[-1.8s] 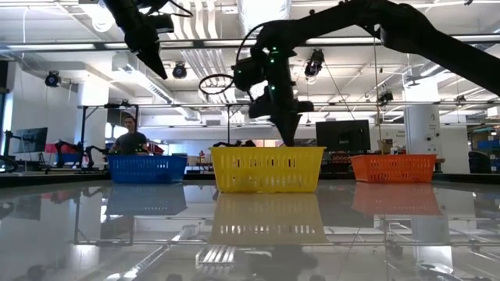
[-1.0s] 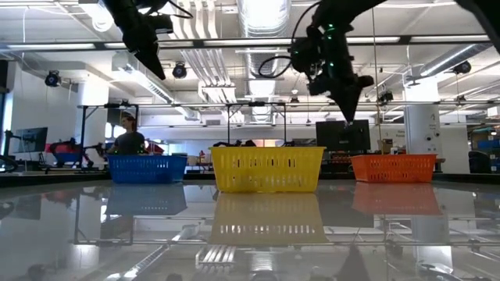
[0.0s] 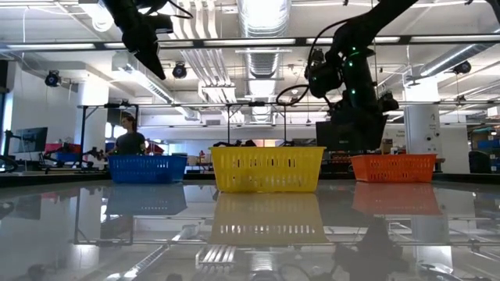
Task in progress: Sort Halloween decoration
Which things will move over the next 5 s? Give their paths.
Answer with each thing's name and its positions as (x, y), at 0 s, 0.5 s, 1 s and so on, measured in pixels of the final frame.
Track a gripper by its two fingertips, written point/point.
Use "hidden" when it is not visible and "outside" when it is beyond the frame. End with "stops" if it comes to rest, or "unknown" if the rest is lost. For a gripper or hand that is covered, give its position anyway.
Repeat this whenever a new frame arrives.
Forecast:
robot's left gripper: (164, 79)/(164, 79) (157, 81)/(157, 79) (140, 86)/(138, 80) (84, 100)/(75, 91) (66, 108)/(55, 97) (26, 146)/(10, 136) outside outside outside (18, 130)/(18, 130) (13, 155)/outside
robot's right gripper: (376, 150)/(378, 149) (350, 135)/(357, 135) (322, 108)/(329, 109) (317, 100)/(325, 102) (329, 99)/(337, 100) stops

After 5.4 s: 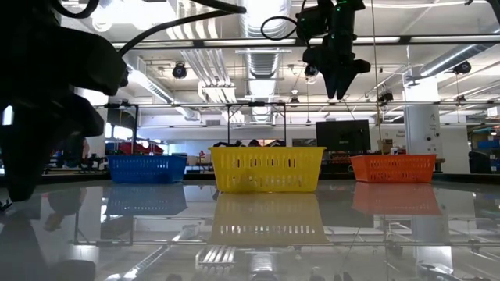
small black spider decoration: (3, 206) (4, 208) hidden (52, 138) (131, 109) (148, 128) (156, 147) hidden hidden hidden hidden
robot's left gripper: (13, 195)/outside outside outside (60, 131)/(60, 131) (140, 107)/(140, 107) (157, 120)/(157, 120) (158, 147)/(158, 147) (162, 146)/(163, 145) (171, 108)/(172, 102) (164, 23)/(163, 14) (136, 17)/(136, 9)
robot's right gripper: (332, 98)/(339, 100) (332, 98)/(339, 100) (332, 98)/(339, 100) (332, 98)/(339, 100) (332, 98)/(339, 100) (330, 98)/(337, 100) (330, 98)/(337, 100) (330, 98)/(337, 100) (323, 88)/(328, 91) (315, 23)/(313, 35) (354, 28)/(350, 44)

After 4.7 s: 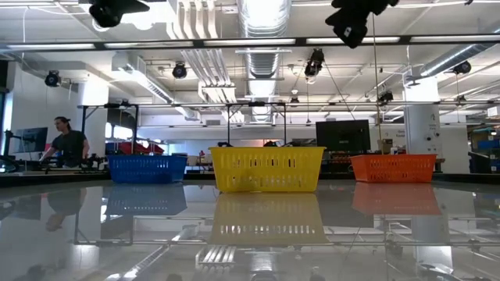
robot's left gripper: (152, 10)/(151, 1) (130, 26)/(130, 17) (126, 29)/(127, 20) (126, 30)/(126, 20) (125, 32)/(125, 23) (125, 41)/(126, 32) (117, 37)/(118, 27) (98, 29)/(96, 19) (99, 41)/(98, 31) (114, 31)/(112, 21) (130, 73)/(132, 66)
robot's right gripper: (330, 8)/(325, 22) (362, 48)/(355, 63) (414, 23)/(396, 42) (452, 10)/(428, 28) (467, 4)/(440, 18) (401, 75)/(392, 84) (404, 49)/(393, 58) (406, 63)/(395, 72) (405, 69)/(394, 77) stops

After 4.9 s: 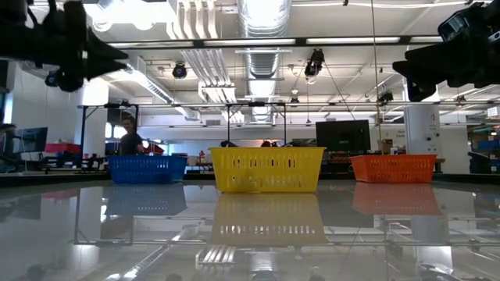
robot's left gripper: (127, 63)/(128, 56) (133, 97)/(136, 90) (137, 91)/(137, 89) (137, 91)/(137, 87) (137, 87)/(137, 83) stops

